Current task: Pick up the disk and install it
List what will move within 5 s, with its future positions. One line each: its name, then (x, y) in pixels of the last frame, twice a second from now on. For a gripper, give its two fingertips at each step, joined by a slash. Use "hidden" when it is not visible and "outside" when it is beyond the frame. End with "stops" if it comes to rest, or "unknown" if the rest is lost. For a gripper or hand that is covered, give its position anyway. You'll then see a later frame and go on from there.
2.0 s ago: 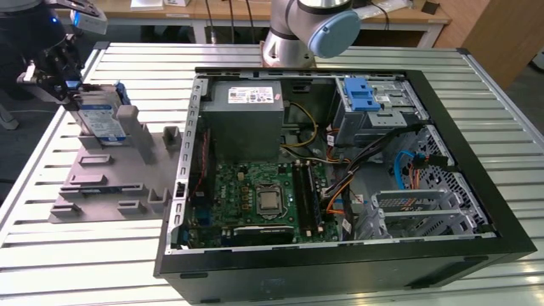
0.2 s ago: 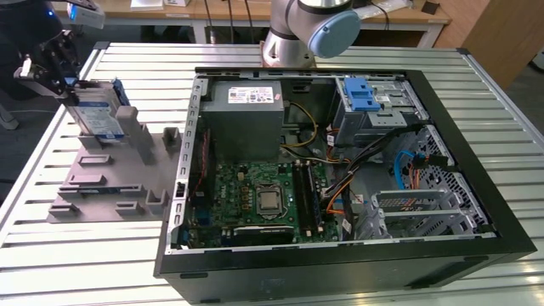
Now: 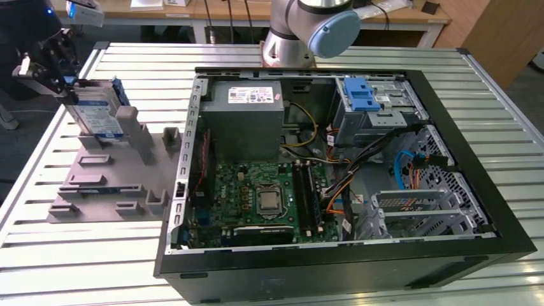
hard drive in blue caddy: (101, 114) (100, 112) (100, 111) (99, 110) (99, 109) (98, 108) (98, 107) (97, 106) (96, 105) stops
gripper: (80, 96)/(74, 106) (80, 94)/(73, 104) (79, 93)/(72, 103) (78, 92)/(72, 102) (77, 91)/(71, 101) (77, 90)/(70, 100) (76, 89)/(70, 99) (75, 88)/(69, 98) (75, 86)/(68, 96) stops

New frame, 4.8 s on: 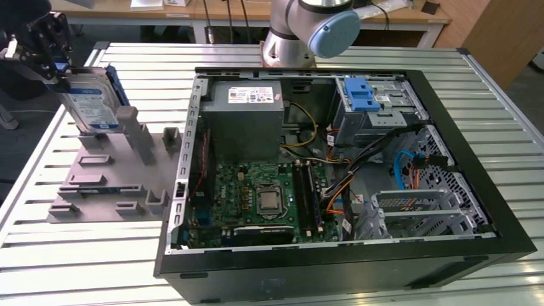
hard drive in blue caddy: (95, 102) (94, 101) (94, 99) (93, 97) (92, 95) (91, 93) (91, 92) (90, 91) (89, 89) stops
gripper: (73, 84)/(66, 94) (72, 82)/(65, 92) (71, 80)/(64, 90) (70, 78)/(63, 89) (69, 77)/(61, 87) (67, 75)/(60, 85) (67, 73)/(59, 83) (66, 72)/(58, 82) (65, 71)/(57, 81) stops

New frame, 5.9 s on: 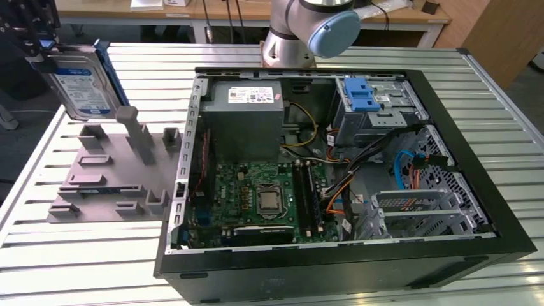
hard drive in blue caddy: (87, 84) (86, 82) (85, 80) (84, 78) (83, 77) (82, 75) (82, 74) (81, 72) (80, 70) (79, 68) (77, 65)
gripper: (61, 64)/(53, 74) (60, 62)/(52, 72) (59, 61)/(51, 70) (58, 59)/(50, 69) (56, 56)/(48, 66) (55, 55)/(47, 64) (54, 53)/(45, 63) (53, 51)/(44, 61) (52, 49)/(43, 59) (50, 47)/(42, 57) (48, 44)/(39, 54)

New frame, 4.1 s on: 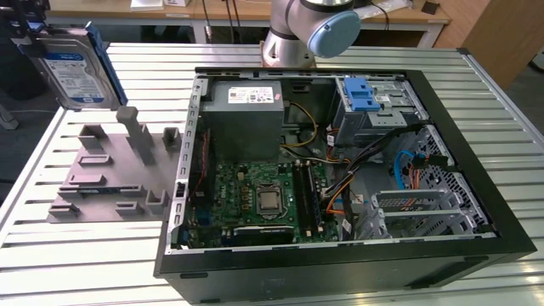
hard drive in blue caddy: (80, 70) (78, 68) (77, 65) (75, 60) (73, 55) (70, 52) (67, 48) stops
gripper: (52, 49)/(43, 59) (50, 47)/(41, 56) (48, 43)/(39, 53) (45, 38)/(36, 48) (41, 33)/(32, 42) (39, 28)/(29, 38) (36, 24)/(26, 33) (33, 20)/(23, 29) stops

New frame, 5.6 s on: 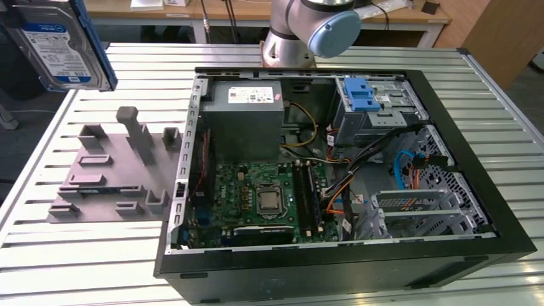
hard drive in blue caddy: (65, 45) (64, 46) (64, 46) (64, 47) (64, 47) (63, 48) (62, 45) (58, 39) (55, 40) (49, 31) (43, 23)
gripper: (32, 21)/(22, 30) (31, 22)/(21, 31) (31, 22)/(21, 32) (31, 22)/(20, 32) (31, 23)/(20, 32) (30, 23)/(20, 33) (29, 21)/(18, 30) (23, 11)/(12, 21) (20, 13)/(8, 23) (11, 5)/outside outside

